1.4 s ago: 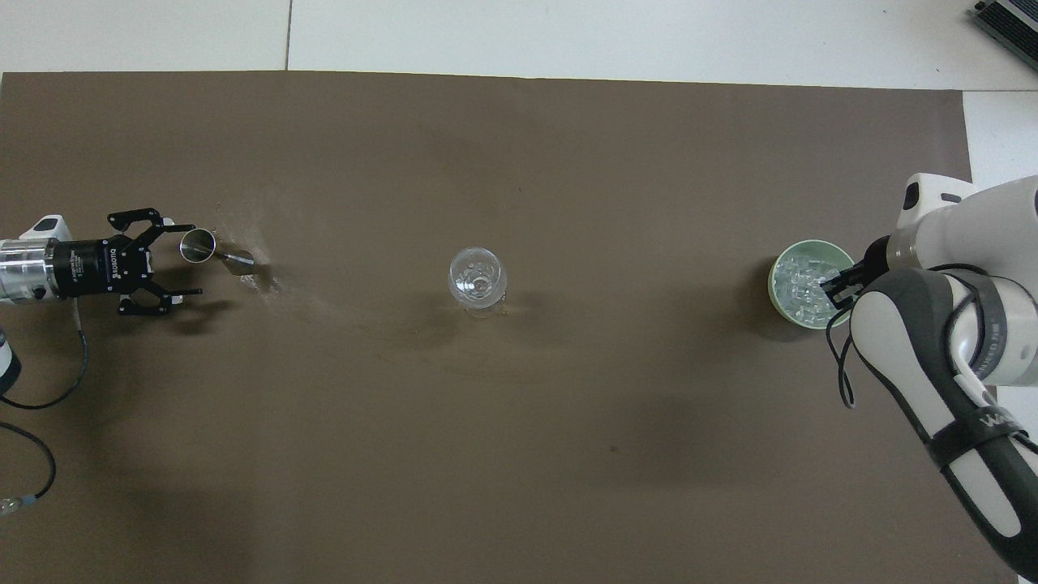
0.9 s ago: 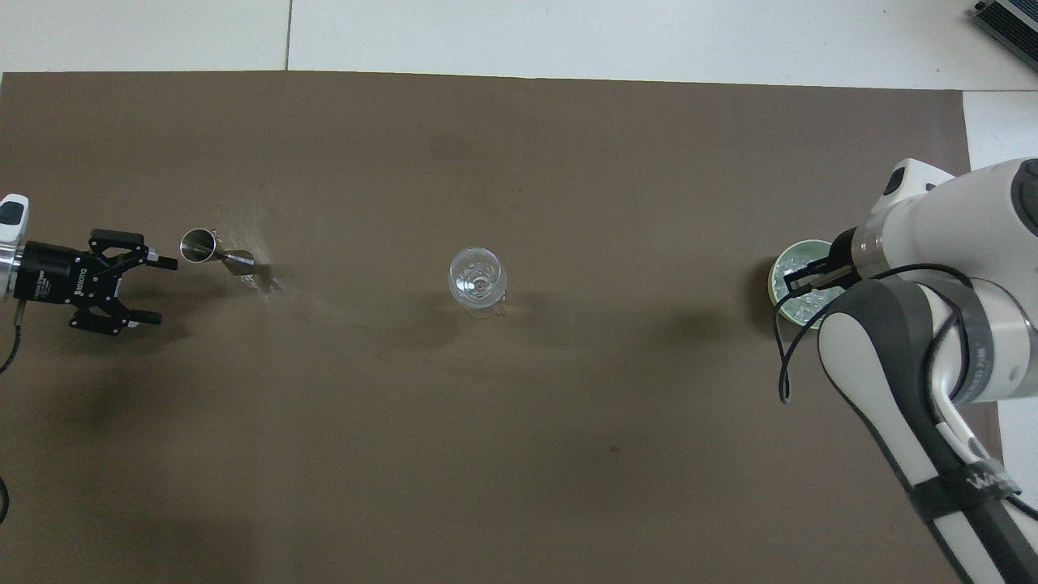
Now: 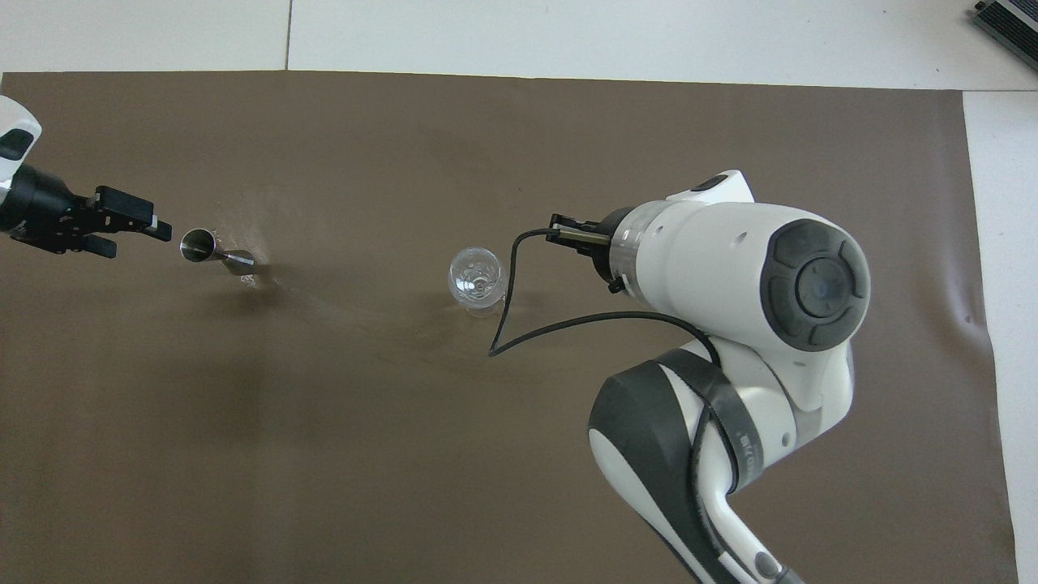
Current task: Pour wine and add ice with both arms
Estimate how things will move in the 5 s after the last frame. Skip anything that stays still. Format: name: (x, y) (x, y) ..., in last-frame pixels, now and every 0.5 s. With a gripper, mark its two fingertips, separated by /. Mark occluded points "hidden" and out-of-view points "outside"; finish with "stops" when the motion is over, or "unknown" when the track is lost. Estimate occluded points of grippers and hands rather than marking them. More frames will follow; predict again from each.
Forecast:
clear ice cube: (553, 235) (458, 259) hidden hidden hidden (477, 282) stops
robot's left gripper: (166, 233)/(114, 249) (183, 213)/(122, 211) (205, 200)/(137, 191) (189, 199)/(118, 187) (132, 224)/(53, 208) (136, 277)/(62, 264) (113, 304)/(36, 291) (116, 293)/(36, 283) (134, 285)/(57, 278) stops
robot's right gripper: (583, 238)/(564, 233) (493, 257)/(474, 251) (476, 261)/(457, 255) (477, 261)/(456, 254) (497, 264)/(444, 247) (626, 206)/(562, 182) (733, 201)/(662, 177) (821, 236)/(743, 205) (963, 284)/(875, 264) (1034, 300)/(940, 289) (1023, 303)/(930, 292)

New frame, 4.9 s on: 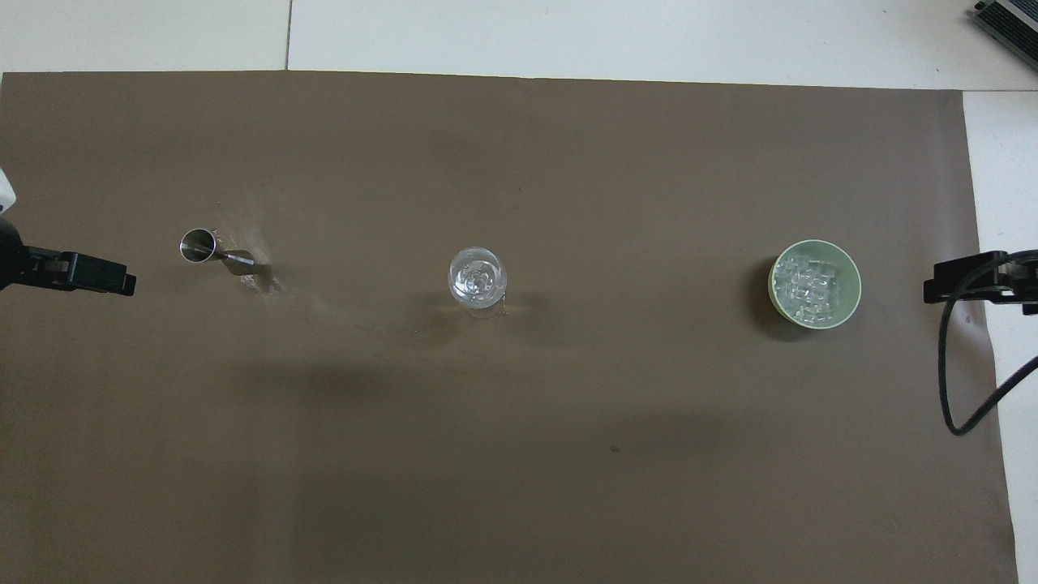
robot's left gripper: (126, 284)/(50, 278) (145, 294)/(68, 285) (107, 278)/(23, 269) (108, 279)/(24, 269) (112, 281)/(28, 271) (102, 286)/(18, 278) (83, 295)/outside stops

